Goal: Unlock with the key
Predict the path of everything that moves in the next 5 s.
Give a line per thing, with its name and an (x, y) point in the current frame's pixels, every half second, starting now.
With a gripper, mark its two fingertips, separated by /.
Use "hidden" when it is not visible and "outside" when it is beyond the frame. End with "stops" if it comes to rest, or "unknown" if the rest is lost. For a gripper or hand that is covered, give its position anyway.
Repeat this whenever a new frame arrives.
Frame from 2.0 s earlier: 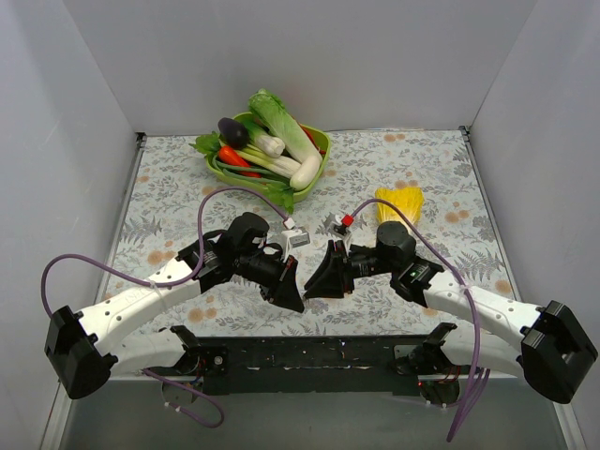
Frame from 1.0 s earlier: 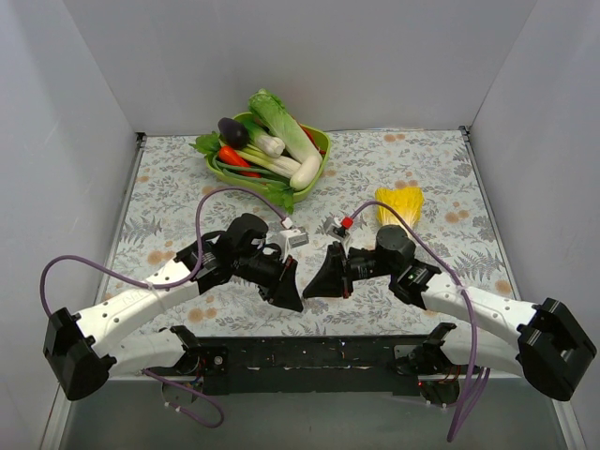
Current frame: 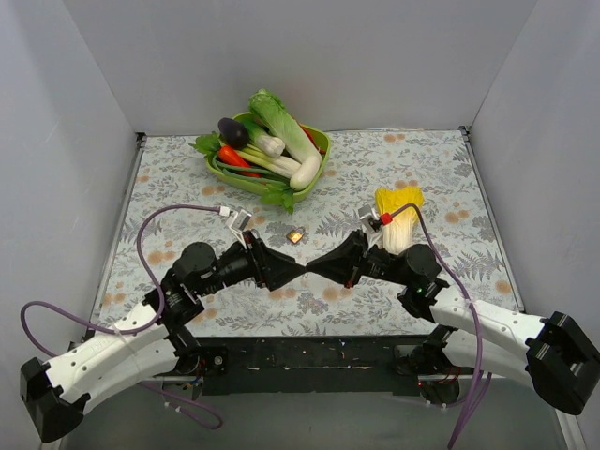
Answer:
small silver key: hidden hidden (307, 260) (307, 260) (306, 260) (308, 276) (306, 286) (303, 289) (303, 290) (303, 289) (308, 278)
robot's left gripper: (295, 259)/(306, 266) (301, 259)/(307, 264) (302, 258)/(306, 261) (304, 259)/(305, 261) (303, 261)/(304, 262) (306, 273)/(307, 274) (301, 285)/(302, 286) (302, 287)/(302, 288) (301, 287)/(302, 288) (301, 286)/(302, 288) (283, 254)/(306, 273)
robot's right gripper: (306, 265)/(306, 265) (309, 256)/(309, 256) (310, 255)/(310, 255) (310, 254)/(310, 254) (309, 256)/(309, 255) (314, 275)/(316, 255) (311, 286)/(311, 267) (305, 291)/(303, 279) (303, 287)/(303, 287) (303, 286)/(303, 286) (307, 276)/(307, 276)

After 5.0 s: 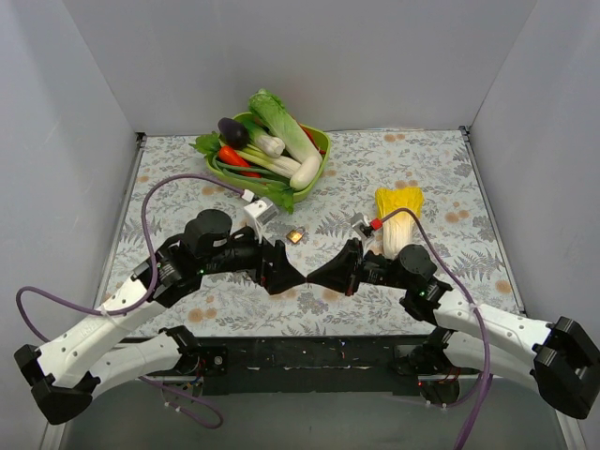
small brass padlock: (296, 235) (296, 235) hidden (296, 235) hidden hidden (282, 244) (284, 244) (284, 245) (285, 241) (291, 226)
small silver key: (307, 279) (332, 254) (337, 260) (339, 264) (339, 264) (338, 266) (338, 265) (338, 266) (338, 266) (335, 265) (312, 263)
robot's left gripper: (285, 257)/(306, 277) (267, 244)/(296, 236) (279, 238)/(306, 251) (286, 225)/(305, 242) (289, 229)/(304, 243) (292, 231)/(300, 237) (277, 243)/(288, 243) (267, 248)/(291, 246) (275, 246)/(290, 244) (280, 243)/(291, 241) (289, 229)/(298, 223)
robot's right gripper: (306, 277)/(306, 277) (334, 254)/(334, 254) (343, 260)/(343, 260) (342, 261)/(342, 261) (342, 263)/(342, 263) (341, 265)/(341, 265) (341, 264)/(341, 264) (341, 265)/(341, 265) (342, 265)/(342, 265) (339, 264)/(339, 264) (313, 263)/(313, 263)

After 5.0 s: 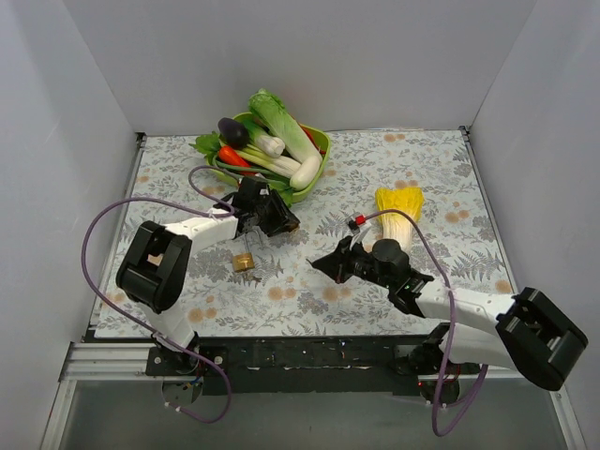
small brass padlock: (292, 225) (291, 214) (292, 216) (292, 215) (292, 214) (292, 214) (291, 213) (291, 213) (287, 212) (285, 209) (285, 206)
small silver key: (310, 262) (298, 244) (299, 233) (298, 227) (297, 226) (297, 225) (297, 223) (296, 222) (293, 221) (289, 218) (288, 214)
robot's left gripper: (290, 228)/(298, 222) (288, 216)/(295, 208) (291, 217)/(297, 209) (291, 217)/(297, 209) (291, 216)/(297, 208) (291, 217)/(296, 209) (291, 216)/(296, 209) (290, 215)/(296, 207) (287, 214)/(292, 206) (283, 212)/(289, 204) (283, 209)/(288, 201)
robot's right gripper: (313, 262)/(313, 262) (300, 244)/(300, 244) (300, 232)/(300, 232) (300, 226)/(300, 226) (299, 226)/(299, 226) (300, 225)/(300, 225) (300, 224)/(300, 224) (300, 221)/(300, 221) (295, 220)/(295, 220) (292, 218)/(292, 218) (290, 213)/(290, 213)

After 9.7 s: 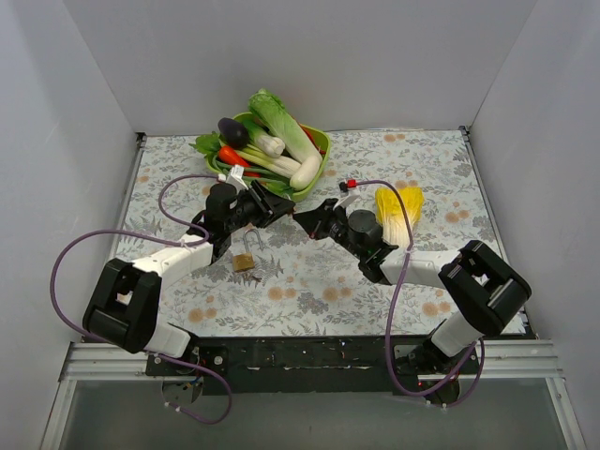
small brass padlock: (290, 205) (292, 201) (293, 197) (295, 195) (294, 197) (292, 201) (293, 200) (293, 199) (292, 198) hidden (318, 184)
robot's left gripper: (289, 209)/(294, 203) (292, 204)/(297, 199) (294, 199)/(298, 196) (296, 194)/(299, 194) (297, 199)/(302, 196) (291, 206)/(297, 201) (292, 205)/(298, 200) (292, 205)/(298, 200) (291, 203)/(297, 198) (288, 205)/(303, 193) (290, 190)/(303, 187)
robot's right gripper: (295, 214)/(295, 214) (297, 211)/(297, 211) (298, 207)/(298, 207) (299, 204)/(299, 204) (303, 209)/(305, 208) (293, 228)/(308, 221) (289, 210)/(301, 205) (287, 207)/(294, 204) (292, 202)/(292, 201) (302, 198)/(303, 198) (317, 194)/(318, 194)

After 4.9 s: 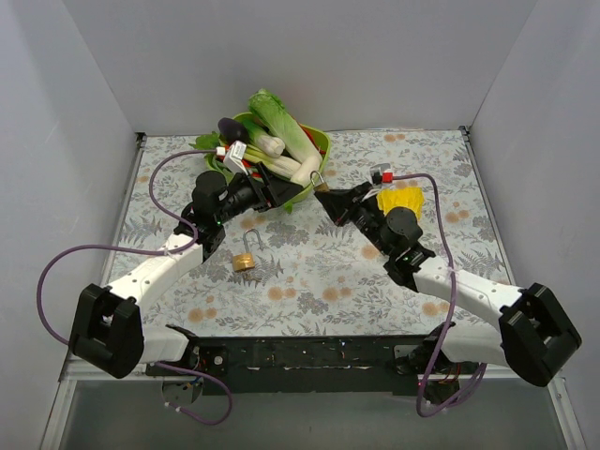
small brass padlock: (319, 183) (316, 194) (316, 199) (314, 202) (314, 202) (333, 190) (325, 195) (314, 203) (303, 211) (311, 214) (319, 219)
robot's left gripper: (289, 191)/(303, 187) (295, 190)/(303, 190) (302, 196)/(310, 197) (306, 200)/(313, 200) (302, 194)/(316, 198) (303, 194)/(316, 203) (304, 202)/(317, 203) (305, 200)/(317, 201) (305, 199)/(315, 202) (289, 192)/(304, 190) (251, 185)/(273, 180)
robot's right gripper: (318, 191)/(319, 191) (317, 203)/(318, 203) (315, 207)/(316, 206) (314, 209)/(314, 209) (312, 210)/(312, 209) (330, 199)/(331, 198) (323, 203)/(324, 202) (311, 213)/(312, 213) (299, 222)/(300, 221) (310, 217)/(310, 216) (315, 243)/(315, 242)

